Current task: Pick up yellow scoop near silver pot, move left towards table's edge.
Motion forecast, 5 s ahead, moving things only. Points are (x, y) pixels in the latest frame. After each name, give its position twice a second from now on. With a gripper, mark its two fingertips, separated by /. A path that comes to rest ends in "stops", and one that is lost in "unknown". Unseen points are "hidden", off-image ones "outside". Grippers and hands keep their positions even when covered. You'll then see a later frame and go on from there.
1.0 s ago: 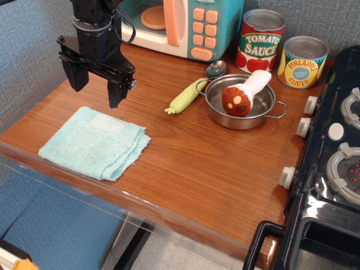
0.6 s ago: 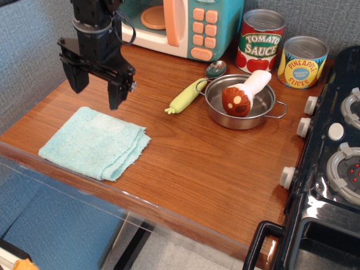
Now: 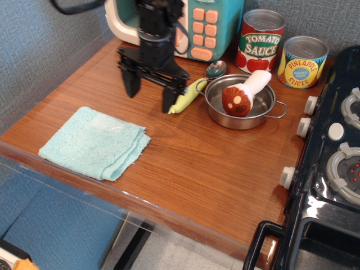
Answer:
spoon with yellow-green handle: (195, 89) (195, 89) (195, 88) (182, 90) (107, 81) (67, 77) (45, 84) (42, 72) (44, 78) (51, 96) (58, 101)
black two-finger gripper: (132, 96)/(166, 112) (148, 100)/(181, 112) (159, 106)/(186, 114) (153, 108)/(172, 117) (80, 93)/(98, 100) (37, 91)/(54, 98) (11, 101)/(26, 109) (7, 89)/(23, 97) (10, 94)/(26, 103) (16, 108)/(34, 118) (16, 104)/(44, 120)

